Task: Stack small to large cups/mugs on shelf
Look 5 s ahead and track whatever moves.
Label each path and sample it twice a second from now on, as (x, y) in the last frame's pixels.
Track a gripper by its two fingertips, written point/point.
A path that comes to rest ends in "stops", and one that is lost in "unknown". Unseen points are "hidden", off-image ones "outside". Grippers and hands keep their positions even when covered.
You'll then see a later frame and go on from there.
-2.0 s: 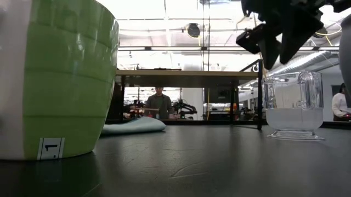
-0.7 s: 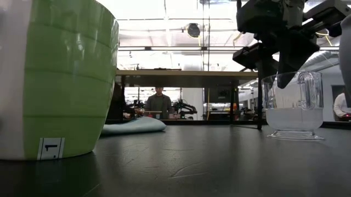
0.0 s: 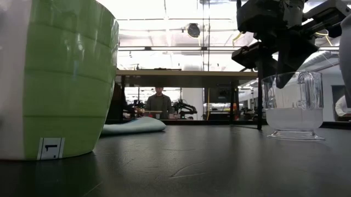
clear glass mug: (293, 105) (297, 105) (300, 105) (300, 104) (289, 92) (272, 80) (272, 64) (272, 48) (271, 32) (270, 9) (279, 5)
right gripper: (265, 91)/(280, 88) (267, 91)/(277, 89) (269, 92)/(275, 89) (269, 91)/(273, 89) (262, 80)/(265, 78) (250, 71)/(252, 69) (249, 58)/(252, 56) (248, 45)/(251, 43) (248, 32)/(251, 31) (251, 8)/(253, 5) (260, 4)/(263, 2)

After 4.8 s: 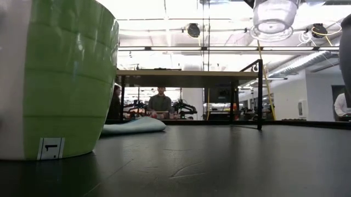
clear glass mug: (275, 7) (285, 2) (303, 9) (302, 9) (283, 20) (265, 30) (241, 31) (220, 26) (213, 31) (214, 33) (212, 42)
right gripper: (257, 6)/(259, 4) (266, 1)/(269, 0) (285, 7)/(287, 4) (284, 7)/(286, 5) (270, 16)/(273, 14) (257, 25)/(259, 24) (237, 27)/(240, 26) (217, 23)/(219, 23) (208, 28)/(211, 28) (209, 30)/(211, 30) (208, 37)/(210, 37)

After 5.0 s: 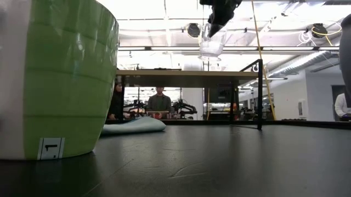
clear glass mug: (212, 42) (219, 45) (219, 50) (217, 53) (216, 56) (218, 57) (217, 58) (216, 58) (215, 58) (218, 57) (218, 57)
right gripper: (208, 37)/(210, 37) (215, 41)/(217, 41) (213, 46)/(215, 46) (212, 48)/(214, 48) (212, 51)/(214, 51) (213, 53)/(215, 53) (212, 55)/(214, 55) (211, 57)/(212, 57) (211, 58)/(212, 58) (213, 55)/(216, 57) (209, 41)/(217, 54)

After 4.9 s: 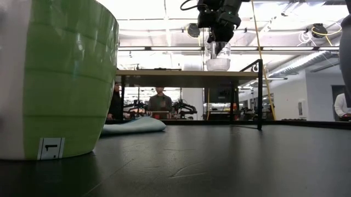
right gripper: (208, 43)/(217, 55) (213, 33)/(219, 47) (218, 24)/(221, 38) (223, 14)/(223, 30) (237, 7)/(240, 18) (252, 1)/(256, 6) (261, 6)/(265, 9) (269, 13)/(272, 15) (273, 20)/(276, 21) (266, 26)/(268, 27) (269, 27)/(272, 27)

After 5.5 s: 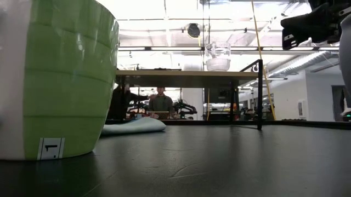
right gripper: (281, 22)/(284, 24) (275, 41)/(277, 42) (274, 51)/(276, 51) (274, 53)/(276, 54) (274, 55)/(276, 56) (274, 56)/(276, 57) (278, 49)/(280, 50) (279, 47)/(281, 47) stops
left gripper: outside outside outside outside outside (131, 18)/(131, 16) (152, 13)/(153, 10) (169, 12)/(170, 9) (184, 13)/(185, 11) (191, 17)/(192, 15) (192, 16)/(193, 13)

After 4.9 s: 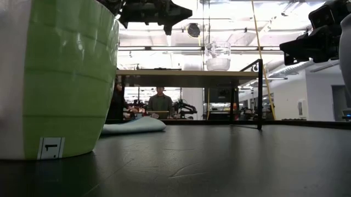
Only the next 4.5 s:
left gripper: (191, 14)/(192, 11) (197, 21)/(197, 19) (202, 28)/(203, 26) (207, 36)/(208, 33) (209, 36)/(211, 33) (211, 37)/(213, 34) (211, 40)/(213, 35) (207, 45)/(211, 38) (204, 49)/(208, 41) (204, 49)/(208, 42)

